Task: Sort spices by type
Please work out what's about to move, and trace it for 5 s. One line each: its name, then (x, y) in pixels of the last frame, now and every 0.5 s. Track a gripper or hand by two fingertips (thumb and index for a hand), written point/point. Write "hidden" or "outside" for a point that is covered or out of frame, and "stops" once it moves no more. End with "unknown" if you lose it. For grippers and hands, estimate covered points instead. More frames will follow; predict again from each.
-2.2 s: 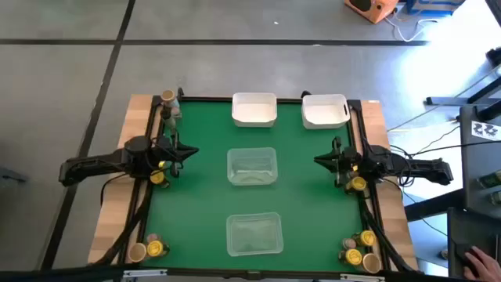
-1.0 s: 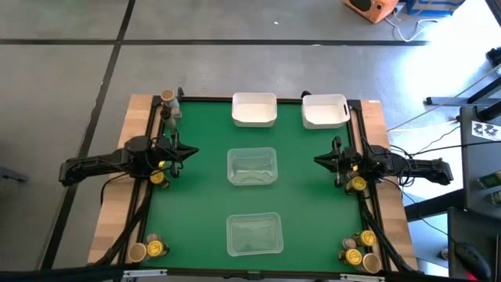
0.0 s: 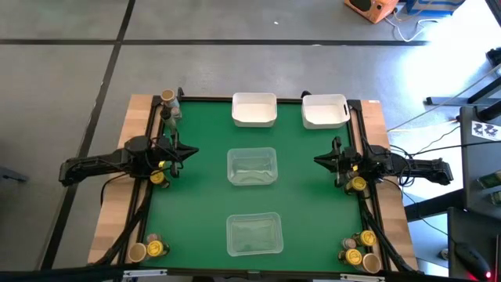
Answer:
robot's left gripper: (199, 150)/(199, 150) (199, 150)/(199, 150) (197, 147)/(197, 147) (191, 137)/(191, 137) (197, 124)/(197, 124) (184, 102)/(184, 102) (180, 104)/(180, 104) (168, 101)/(175, 106) (162, 105)/(172, 112) stops
robot's right gripper: (314, 161)/(314, 159) (314, 161)/(314, 159) (314, 161)/(314, 159) (318, 153)/(318, 151) (322, 143)/(323, 141) (331, 132)/(331, 130) (328, 130)/(329, 128) (319, 117)/(320, 116) (297, 109)/(299, 107) (296, 103)/(297, 102) (294, 106)/(295, 104)

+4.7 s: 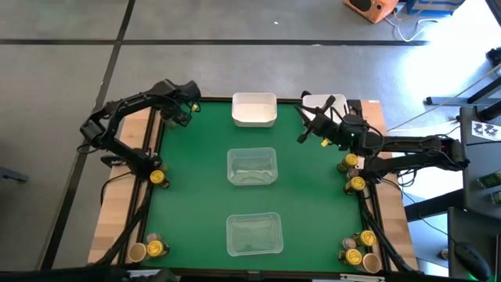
robot's left gripper: (162, 108)/(172, 115) (161, 108)/(171, 115) (162, 108)/(172, 116) (163, 111)/(172, 119) (167, 116)/(176, 124) (166, 114)/(176, 122) (168, 120)/(177, 126) (172, 123)/(179, 129) (183, 118)/(188, 124) (204, 104)/(209, 112) (220, 97)/(225, 105)

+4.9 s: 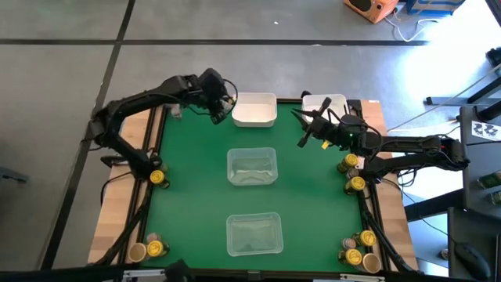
robot's left gripper: (217, 98)/(222, 107) (234, 89)/(239, 98) (237, 95)/(241, 104) (240, 95)/(244, 103) (237, 95)/(242, 106) (229, 84)/(235, 95) (205, 89)/(214, 100) (185, 116)/(195, 127) (176, 146)/(184, 156) (164, 157)/(172, 167) (165, 163)/(167, 165)

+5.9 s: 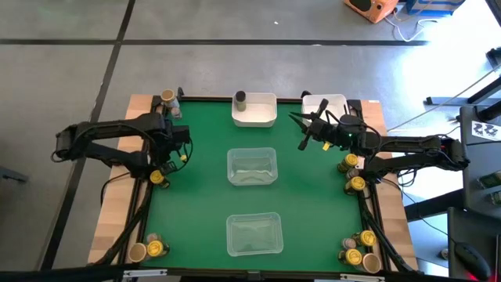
black-capped spice bottle: hidden hidden hidden hidden hidden (172, 164) (173, 163) (173, 163) (174, 162) (175, 161) (211, 136)
robot's left gripper: (161, 162)/(161, 162) (160, 157)/(160, 157) (156, 160)/(156, 160) (159, 159)/(159, 159) (176, 149)/(176, 149) (175, 148)/(178, 152) (177, 149)/(184, 158) (177, 152)/(183, 161) (179, 156)/(184, 165) (184, 153)/(188, 160) (218, 122)/(222, 131)

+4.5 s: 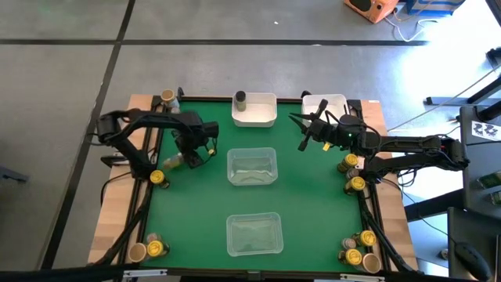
black-capped spice bottle: (175, 161) (211, 136) hidden hidden hidden hidden hidden (236, 110) stops
hand on the left: outside outside outside (222, 279)/(214, 267) (212, 277)/(204, 264) (209, 278)/(200, 264) (204, 278)/(195, 263) (199, 279)/(189, 266) outside outside outside
robot's left gripper: (184, 153)/(188, 160) (218, 122)/(222, 131) (240, 95)/(244, 104) (251, 93)/(255, 101) (243, 99)/(247, 107) (241, 103)/(245, 110) (241, 98)/(246, 108) (226, 86)/(233, 97) (198, 89)/(208, 97) (184, 101)/(195, 108) (181, 102)/(186, 106)

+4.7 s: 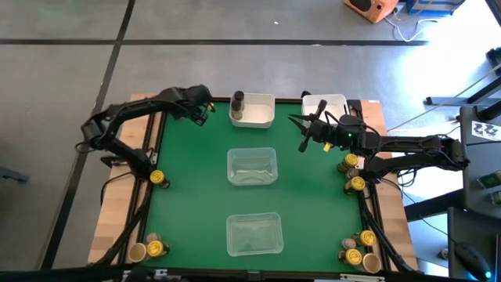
robot's left gripper: (183, 104)/(192, 110) (178, 103)/(182, 106) (173, 107)/(173, 107) (173, 109)/(173, 109) (174, 109)/(174, 109) (180, 113)/(180, 114) (190, 126)/(190, 126) (196, 136)/(197, 137) (193, 129)/(195, 132) (195, 129)/(202, 139) (194, 133)/(201, 143)

